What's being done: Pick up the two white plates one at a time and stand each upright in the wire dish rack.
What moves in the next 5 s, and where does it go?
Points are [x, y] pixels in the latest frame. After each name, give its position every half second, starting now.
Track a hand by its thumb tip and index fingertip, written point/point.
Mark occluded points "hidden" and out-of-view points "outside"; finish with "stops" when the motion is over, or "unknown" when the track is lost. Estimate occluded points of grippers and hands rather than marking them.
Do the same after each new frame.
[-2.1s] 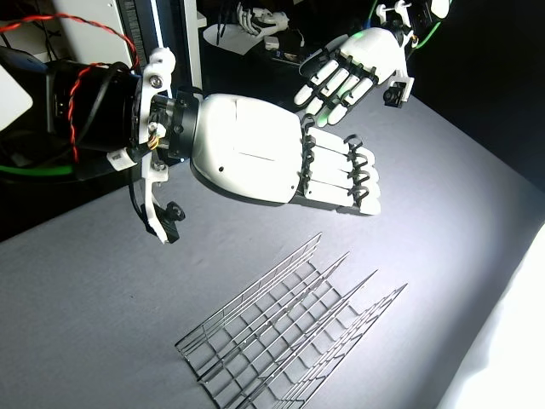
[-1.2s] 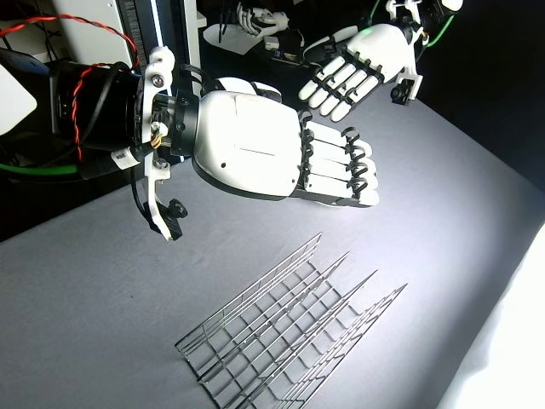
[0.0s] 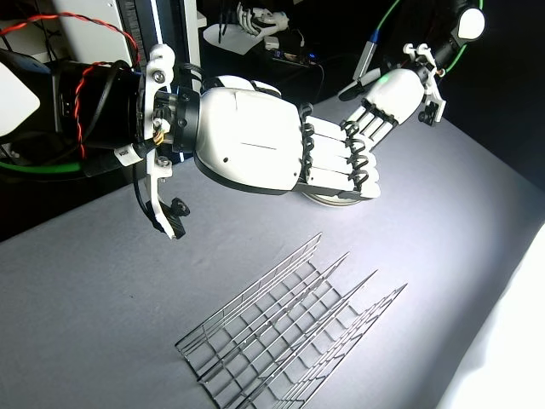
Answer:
white plate: [335, 171] [335, 171] [335, 171] [334, 171] [333, 171] [320, 175] stops
left robot hand: [280, 95]/[370, 147] [272, 98]/[360, 146] [264, 101]/[350, 144] [258, 103]/[342, 143] [255, 101]/[343, 141] [253, 111]/[334, 143] [256, 152]/[323, 143] [258, 196]/[333, 149] [264, 199]/[331, 155] [271, 202]/[329, 160] [282, 200]/[330, 163]
right robot hand: [341, 98]/[341, 132] [343, 102]/[340, 140] [345, 106]/[339, 147] [347, 110]/[339, 154] [343, 113]/[336, 157] [326, 130]/[316, 169] stops

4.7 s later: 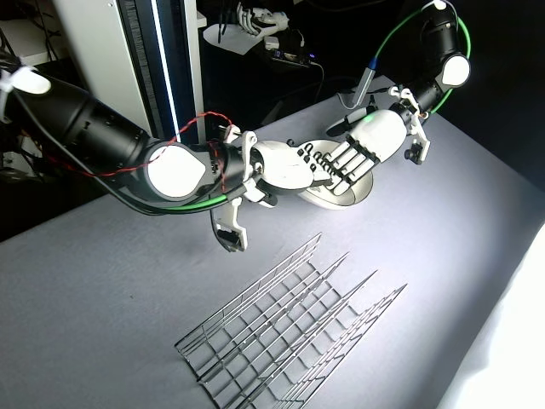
white plate: [320, 176] [320, 176] [318, 174] [321, 171] [340, 161] [359, 151] [377, 141] [368, 170] [359, 200] [355, 244] [332, 294]
left robot hand: [273, 203]/[329, 162] [287, 198]/[330, 164] [290, 191]/[320, 167] [297, 189]/[324, 164] [319, 166]/[347, 145] [340, 143]/[369, 126] [362, 119]/[392, 107] [352, 147]/[385, 134] [342, 175]/[379, 162] [337, 218]/[376, 207] [313, 268]/[349, 268]
right robot hand: [327, 133]/[314, 172] [328, 133]/[315, 172] [329, 134]/[316, 172] [336, 133]/[324, 173] [358, 116]/[353, 162] [379, 98]/[381, 150] [400, 81]/[410, 139] [388, 88]/[402, 143] [376, 95]/[394, 147] [375, 96]/[392, 144] [372, 99]/[388, 147]

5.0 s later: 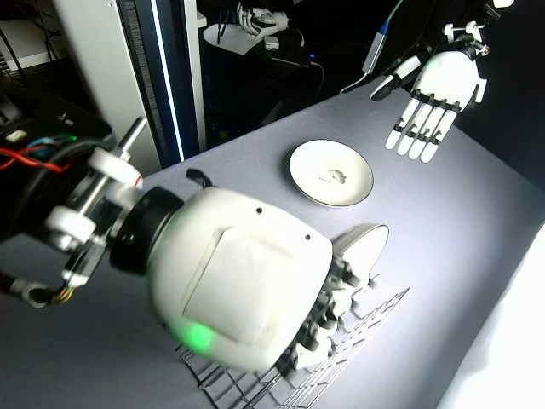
white plate: [332, 294] [315, 307] [299, 320] [282, 332] stops
white plate: [331, 173] [331, 173] [331, 173] [331, 173] [336, 169] [348, 167] [342, 168] stops
wire dish rack: [289, 335] [284, 334] [280, 333] [275, 331] stops
left robot hand: [313, 268]/[349, 268] [311, 250]/[371, 279] [309, 231]/[393, 289] [307, 213]/[415, 300] [307, 162]/[388, 182] [268, 198]/[366, 157] [299, 195]/[364, 148] [301, 191]/[360, 151] [304, 185]/[357, 151] [311, 183]/[357, 152] [318, 184]/[356, 155]
right robot hand: [372, 99]/[388, 147] [364, 104]/[378, 153] [357, 109]/[367, 158] [349, 114]/[356, 164] [347, 118]/[355, 167] [343, 118]/[353, 167] stops

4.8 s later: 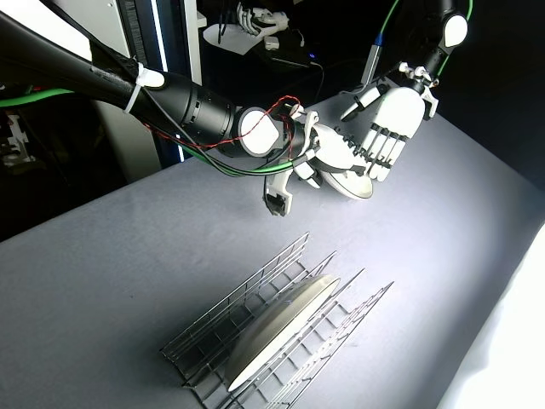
white plate: [282, 332] [282, 332] [282, 332] [282, 332] [282, 332] [282, 332] [282, 332] [282, 332] [280, 334] [277, 338] [274, 342]
white plate: [342, 166] [339, 165] [336, 163] [340, 163] [345, 162] [350, 162] [340, 189] [324, 221] [307, 247] [298, 261] [293, 269]
left robot hand: [318, 186]/[359, 154] [318, 182]/[351, 155] [317, 177]/[344, 156] [323, 167]/[349, 149] [330, 155]/[358, 141] [337, 143]/[367, 132] [326, 166]/[360, 157] [309, 197]/[346, 191] [293, 224]/[331, 221] [293, 212]/[348, 224] [302, 174]/[386, 210]
right robot hand: [342, 118]/[353, 167] [342, 115]/[351, 162] [341, 111]/[349, 158] [349, 106]/[361, 154] [360, 100]/[377, 151] [371, 93]/[393, 148] [376, 95]/[399, 148] [379, 96]/[401, 148] [378, 97]/[400, 149] stops

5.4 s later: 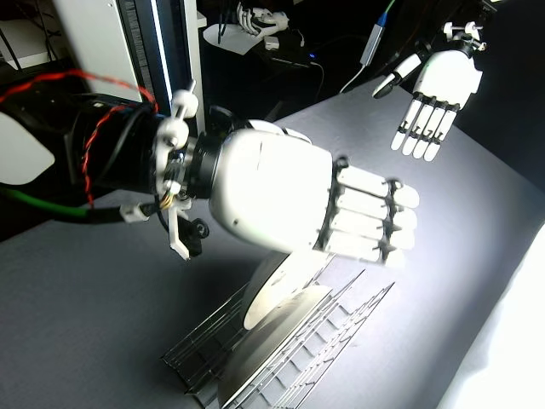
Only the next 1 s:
left robot hand: [310, 143]/[416, 199] [289, 137]/[364, 160] [297, 165]/[327, 172]
right robot hand: [375, 96]/[394, 148] [363, 93]/[375, 144] [360, 94]/[371, 144]

